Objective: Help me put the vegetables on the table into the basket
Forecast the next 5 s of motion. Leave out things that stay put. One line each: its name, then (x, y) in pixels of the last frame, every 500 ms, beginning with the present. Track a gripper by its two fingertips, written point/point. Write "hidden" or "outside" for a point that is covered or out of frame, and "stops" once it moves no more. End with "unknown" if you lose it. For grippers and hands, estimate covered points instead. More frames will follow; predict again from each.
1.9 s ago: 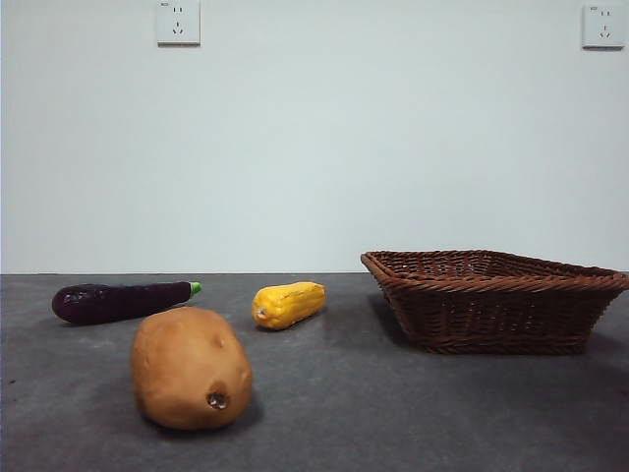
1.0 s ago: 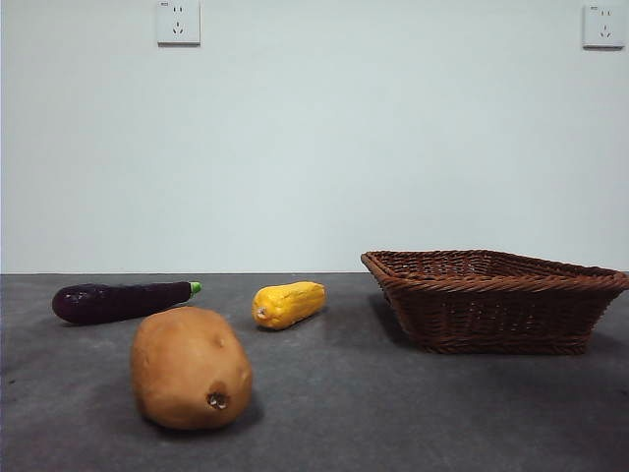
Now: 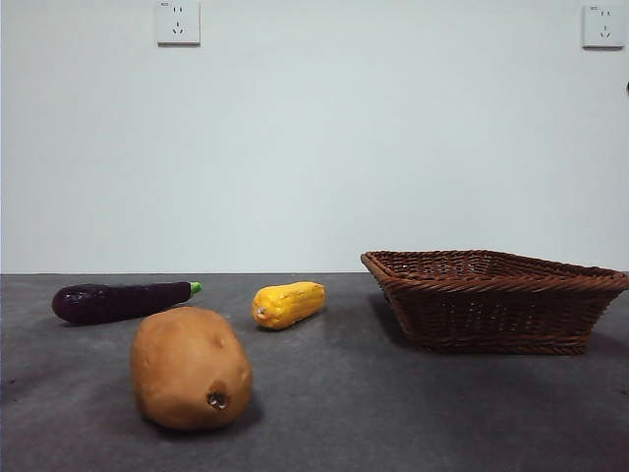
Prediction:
brown wicker basket: (494, 300) (494, 300) (494, 300) (494, 300) (494, 300) (495, 298) (511, 222) (533, 153) (550, 120) (550, 122) (561, 141)
yellow squash: (288, 305) (288, 305) (288, 305) (288, 305) (288, 305) (288, 305) (288, 305) (288, 305) (288, 305) (287, 305) (296, 222)
left gripper: outside outside (61, 173)/(67, 166) (102, 124)/(108, 117) (103, 135)/(109, 128) (104, 135)/(110, 128) (133, 157)/(160, 141) (182, 200)/(233, 183) (245, 267)/(312, 262) (251, 306)/(309, 308) (256, 220)/(312, 232)
right gripper: outside (613, 115)/(620, 123) (609, 139)/(624, 152) (533, 184)/(627, 233) (496, 233)/(580, 265) (521, 275)/(572, 271) (557, 190)/(587, 189) (580, 138)/(596, 140) outside outside outside

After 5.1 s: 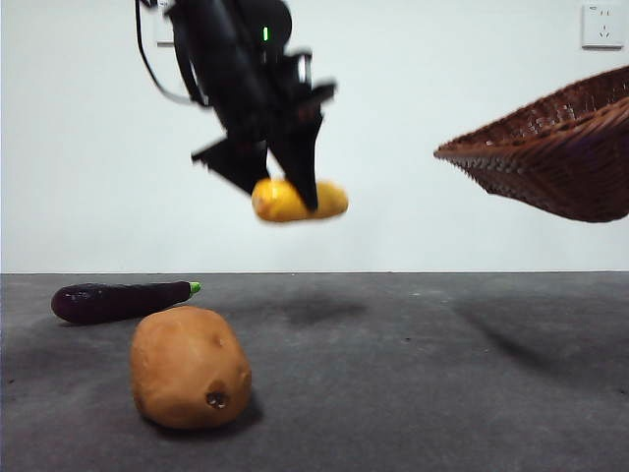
brown wicker basket: (564, 146) (508, 183) (459, 153) (464, 163) (482, 180) (494, 194) (492, 196) (484, 187) (447, 170) (426, 163) (431, 171)
yellow squash: (299, 201) (356, 143) (349, 150) hidden (391, 204) (409, 216) (408, 217) (395, 207) hidden hidden (320, 193)
brown potato: (191, 369) (191, 369) (191, 369) (191, 369) (191, 369) (191, 369) (191, 369) (251, 198) (344, 95) (360, 139) (358, 171)
left gripper: (258, 195)/(313, 209) (318, 142)/(379, 142) (285, 132)/(350, 111) (197, 96)/(272, 44) (107, 274)/(215, 245) (96, 336)/(233, 312) (124, 396)/(257, 369) (204, 228)/(305, 185) (306, 137)/(398, 75) (322, 139)/(437, 67) (197, 116)/(290, 86)
right gripper: outside (572, 137)/(588, 135) (504, 114)/(522, 111) (506, 123)/(523, 120) (522, 139)/(540, 133) (538, 153)/(554, 145) (535, 152)/(552, 145) (528, 151)/(545, 144) (490, 132)/(507, 127) (463, 121)/(481, 116) (463, 129)/(481, 123)

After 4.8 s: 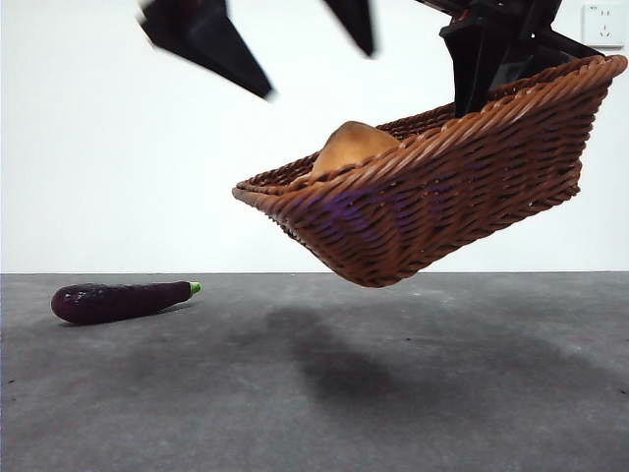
brown wicker basket: (431, 170) (429, 172) (429, 172) (429, 173) (433, 176) (433, 176) (427, 170) (429, 181) (457, 237) (490, 285) (490, 301)
yellow squash: (320, 193) (318, 193) (317, 193) (317, 193) (321, 196) (324, 199) hidden hidden hidden (410, 267) (411, 281)
brown potato: (359, 170) (357, 172) (357, 172) (358, 173) (362, 177) (361, 177) (350, 170) (355, 177) (399, 221) (450, 267) (460, 289)
purple eggplant: (123, 302) (123, 302) (123, 302) (123, 302) (155, 222) (223, 146) (324, 124) (343, 147) (393, 196) (439, 230) hidden
left gripper: (270, 96)/(371, 54) (70, 151)/(150, 142) (67, 264)/(130, 266) (78, 291)/(118, 299) (105, 207)/(145, 214) (170, 133)/(219, 134) (278, 116)/(344, 92) (298, 121)/(396, 40) outside outside (67, 20)/(83, 15)
right gripper: (465, 128)/(483, 122) (461, 132)/(479, 125) (460, 133)/(478, 126) (460, 134)/(478, 127) (462, 137)/(480, 130) (463, 137)/(481, 130) (461, 129)/(479, 123) (464, 142)/(482, 136) (496, 204)/(512, 202) (525, 258)/(549, 257) (566, 167)/(589, 163)

